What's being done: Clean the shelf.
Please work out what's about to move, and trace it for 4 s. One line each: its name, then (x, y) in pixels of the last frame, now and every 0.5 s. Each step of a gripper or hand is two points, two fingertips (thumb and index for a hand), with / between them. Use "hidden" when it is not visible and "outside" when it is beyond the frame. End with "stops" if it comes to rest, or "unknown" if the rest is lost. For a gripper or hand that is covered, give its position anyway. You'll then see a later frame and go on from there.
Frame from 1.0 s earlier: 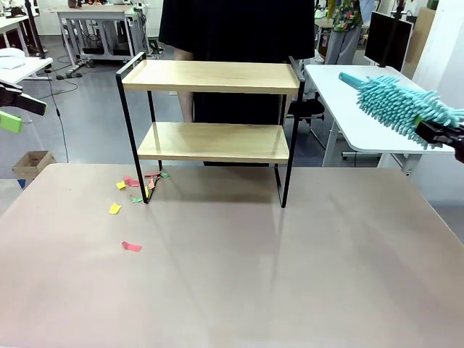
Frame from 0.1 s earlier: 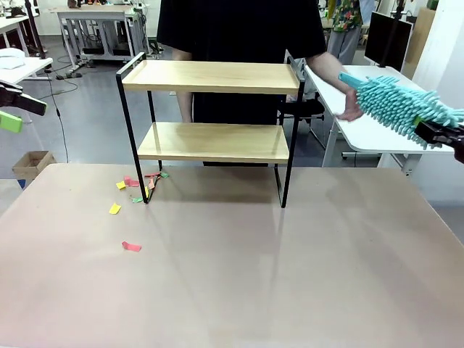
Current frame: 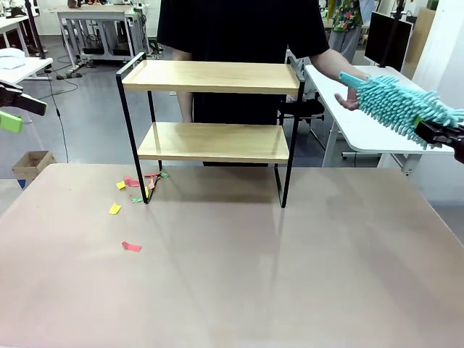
turquoise microfiber duster: (406, 107) (405, 106) (402, 105) (393, 102) (391, 101) (368, 109) (307, 126) hidden hidden
hand on the right: (335, 94)/(352, 109) (346, 77)/(348, 97) (348, 70)/(344, 94) (340, 70)/(337, 92) (338, 72)/(335, 93) (339, 73)/(336, 95) outside outside outside
robot's right gripper: (418, 119)/(414, 119) (418, 118)/(414, 118) (421, 118)/(410, 117) (446, 94)/(429, 88) outside outside stops

